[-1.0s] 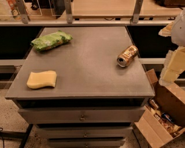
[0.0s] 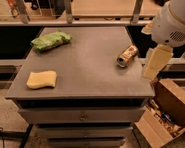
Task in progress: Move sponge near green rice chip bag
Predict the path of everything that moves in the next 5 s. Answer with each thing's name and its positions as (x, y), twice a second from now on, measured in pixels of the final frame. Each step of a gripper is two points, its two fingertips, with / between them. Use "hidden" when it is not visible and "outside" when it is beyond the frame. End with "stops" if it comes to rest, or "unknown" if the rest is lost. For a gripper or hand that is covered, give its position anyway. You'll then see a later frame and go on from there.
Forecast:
robot gripper: (145, 80)/(143, 31) (121, 84)/(120, 35) (96, 87)/(97, 39) (80, 90)/(82, 41) (69, 94)/(71, 45) (55, 99)/(58, 50) (48, 102)/(50, 53) (48, 99)/(50, 51) (49, 97)/(51, 52) (48, 95)/(50, 59) (47, 90)/(48, 70)

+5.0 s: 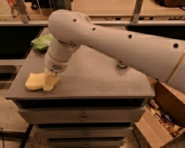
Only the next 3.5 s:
yellow sponge: (40, 81) (39, 81) (38, 82) (38, 70) (39, 58) (41, 50) (46, 47) (51, 45)
robot gripper: (47, 90)/(48, 70) (46, 87)/(47, 72) (46, 86)/(46, 73) (46, 75)/(46, 62) (46, 63)/(46, 51) (48, 55)/(48, 43) (52, 53)/(53, 42) (57, 52)/(58, 41)

